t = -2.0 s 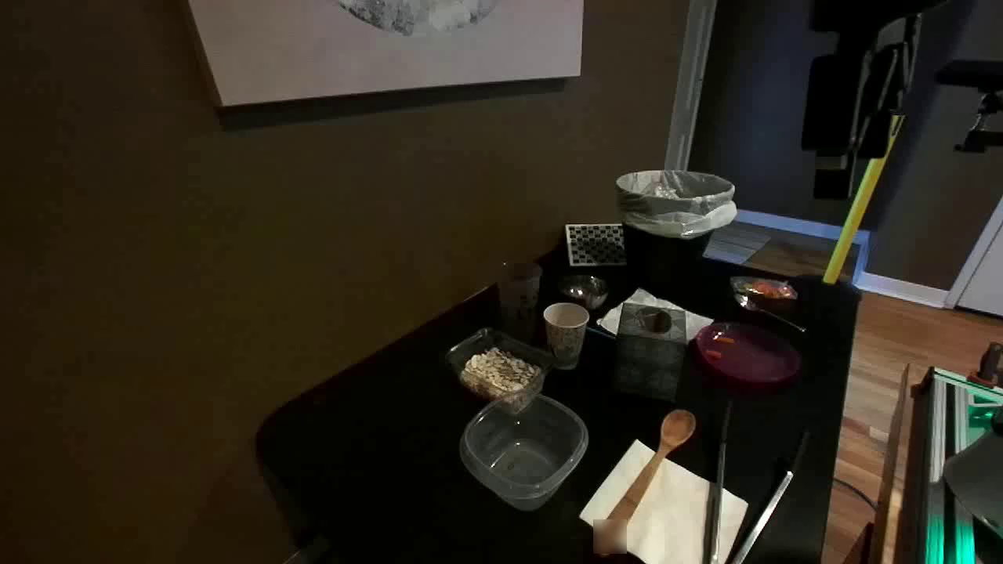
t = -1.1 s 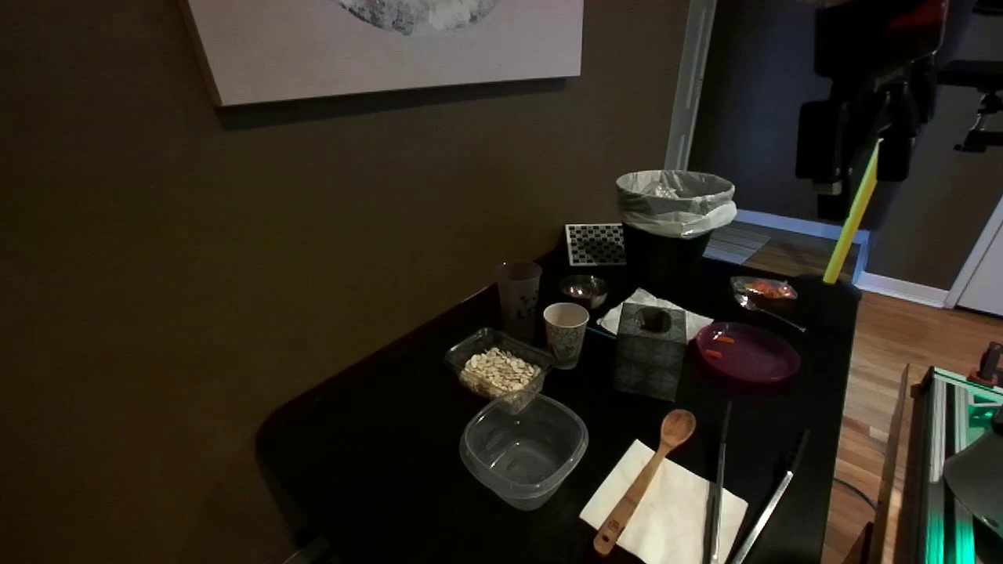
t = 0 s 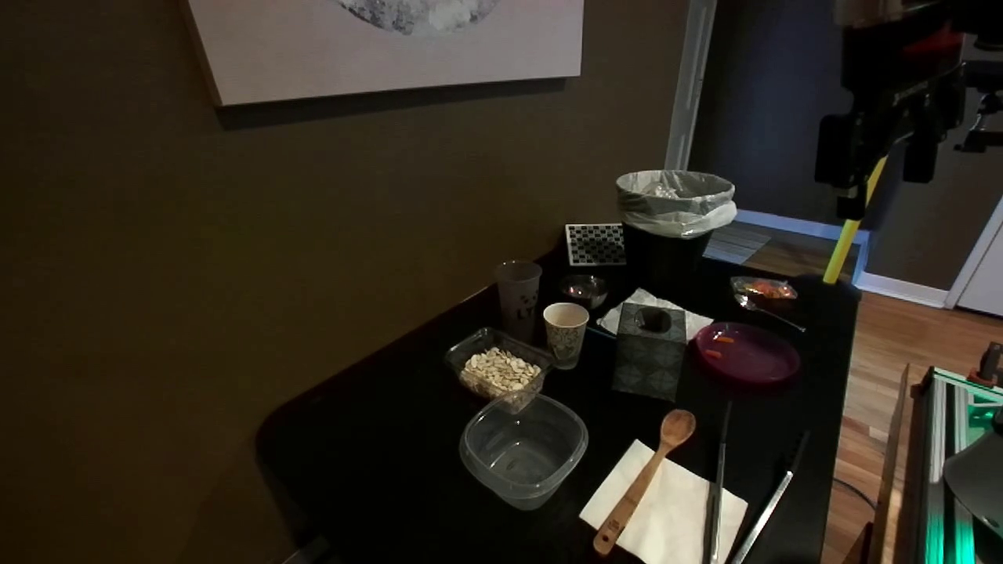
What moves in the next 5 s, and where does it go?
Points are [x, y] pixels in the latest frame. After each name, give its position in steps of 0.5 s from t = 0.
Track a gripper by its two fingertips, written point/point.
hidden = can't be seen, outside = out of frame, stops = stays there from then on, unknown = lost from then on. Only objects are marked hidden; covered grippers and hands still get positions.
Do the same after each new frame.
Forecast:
gripper: [909, 182]/[848, 217] [920, 198]/[856, 231] [894, 208]/[849, 231] [855, 218]/[829, 232] [851, 214]/[827, 230] [792, 179]/[774, 205] [778, 225]/[756, 249] [792, 259]/[768, 282] [756, 240]/[738, 262] [745, 256]/[729, 271] [755, 288]/[741, 303]

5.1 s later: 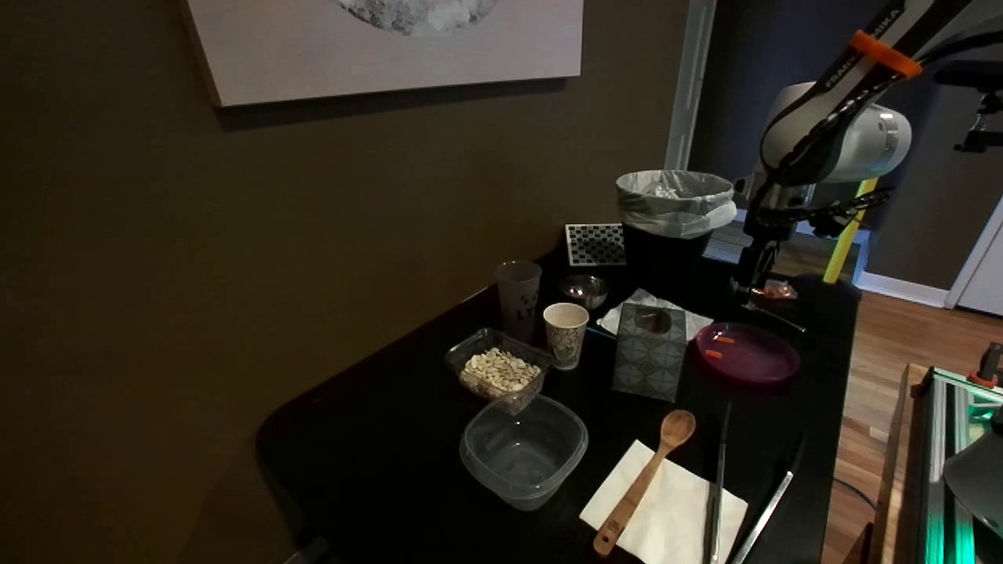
gripper: [756, 289]/[741, 303] [755, 288]/[740, 303] [769, 306]/[756, 321] [769, 320]/[755, 339] [754, 336]/[740, 357] [743, 335]/[729, 355] [729, 335]/[714, 355] [722, 345]/[715, 354] [717, 346]/[714, 348] [703, 328]/[699, 332] [693, 311]/[688, 316]

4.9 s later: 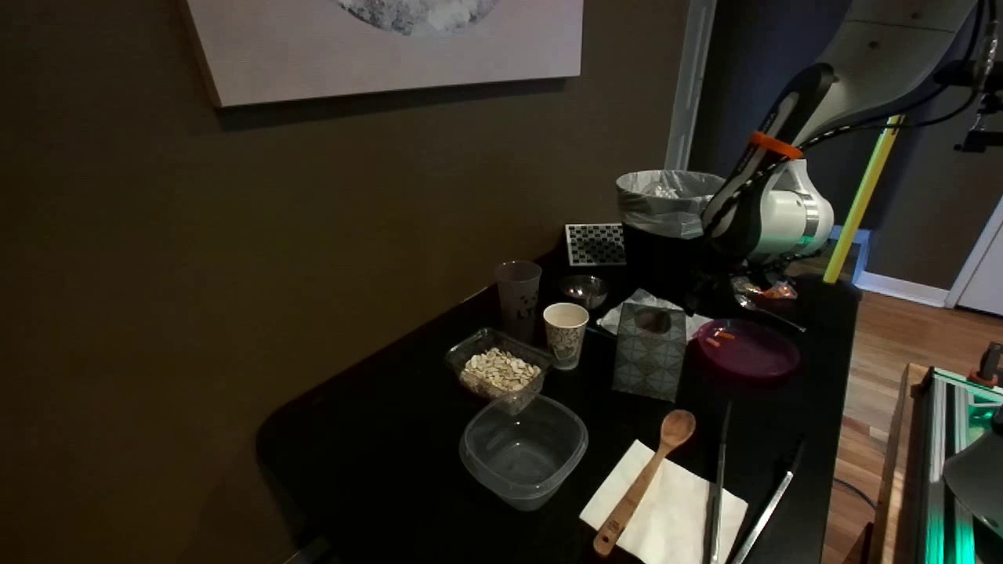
orange baby carrot: [713, 342] [713, 342] [713, 342] [713, 342] [713, 342] [712, 342] [708, 338] [700, 325] [686, 304] [662, 299] [654, 304]
gripper: [691, 310]/[687, 314] [711, 322]/[708, 326] [728, 332]/[724, 335] [727, 339]/[721, 344] [723, 340]/[716, 346] [716, 342]/[711, 346] [710, 343]/[708, 344] [705, 332]/[703, 333] [687, 310]/[685, 311] [665, 302]/[660, 305] [668, 302]/[652, 313]

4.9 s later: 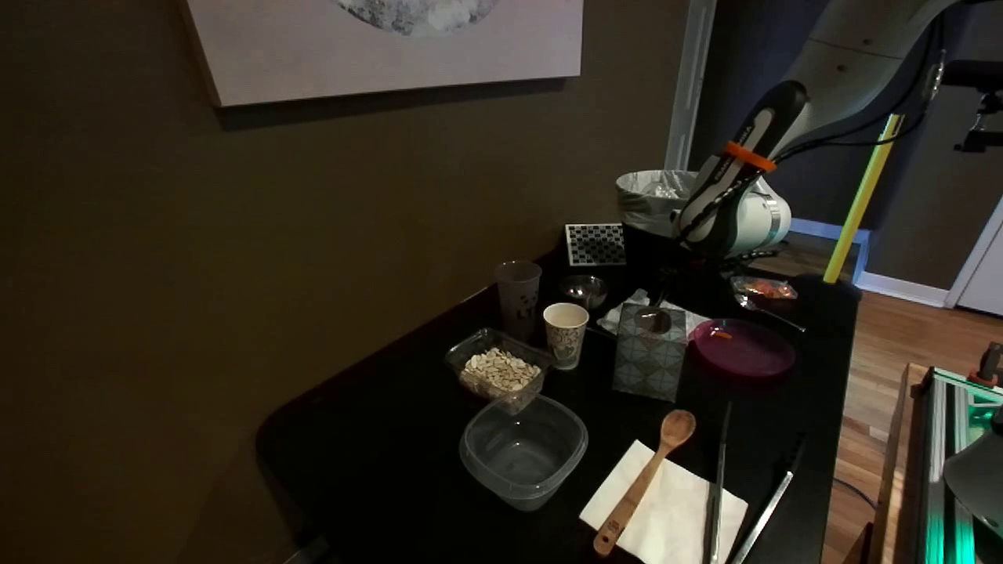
gripper: [666, 301]/[652, 311] [671, 302]/[652, 316] [702, 290]/[686, 303] [738, 300]/[732, 315] [753, 304]/[750, 324] [752, 306]/[747, 326] [748, 309]/[744, 331] [739, 318]/[733, 339] [730, 327]/[725, 346] [723, 332]/[720, 347] [717, 332]/[715, 341]

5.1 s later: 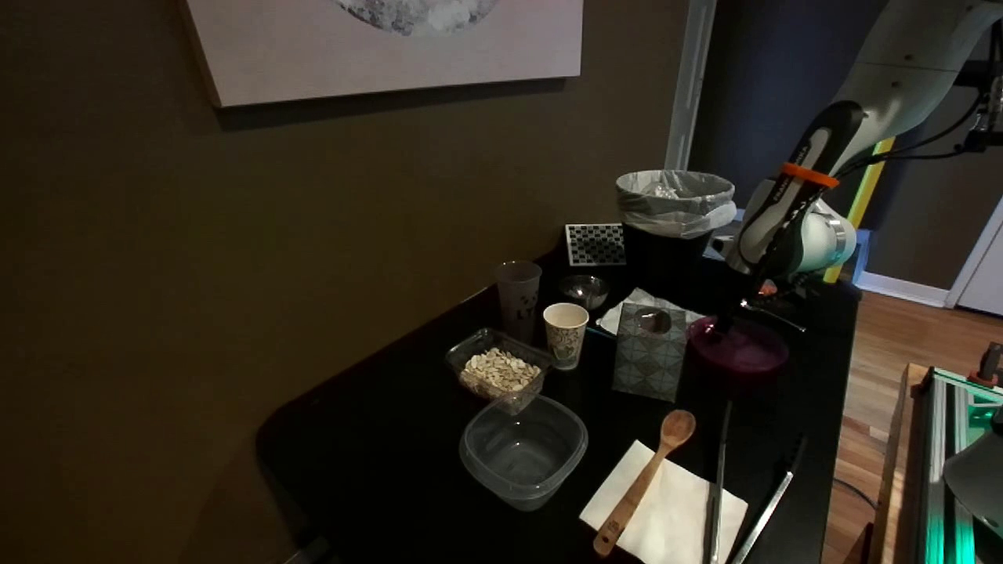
orange baby carrot: [715, 331] [711, 331] [710, 331] [710, 331] [709, 330] [702, 323] [692, 309] [678, 310] [664, 311] [655, 312] hidden
gripper: [716, 332]/[714, 341] [712, 334]/[712, 338] [710, 333]/[708, 338] [708, 334]/[708, 337] [707, 334]/[707, 336] [702, 326]/[701, 328] [691, 310]/[690, 312] [666, 295]/[665, 299] [653, 300]/[649, 314] [656, 301]/[650, 320] [660, 303]/[654, 324]

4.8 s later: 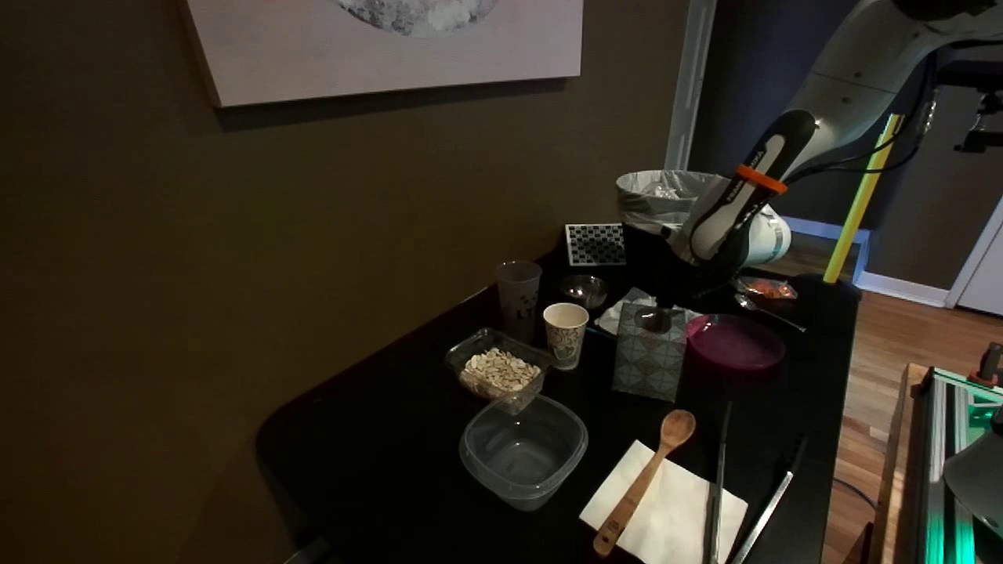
gripper: [658, 304]/[653, 324] [660, 302]/[653, 324] [657, 307]/[646, 327] [654, 302]/[640, 321] [652, 294]/[637, 311] [651, 292]/[633, 307] [652, 296]/[630, 309] [645, 300]/[628, 309] [638, 299]/[630, 304] [634, 294]/[626, 299] [647, 292]/[625, 303]

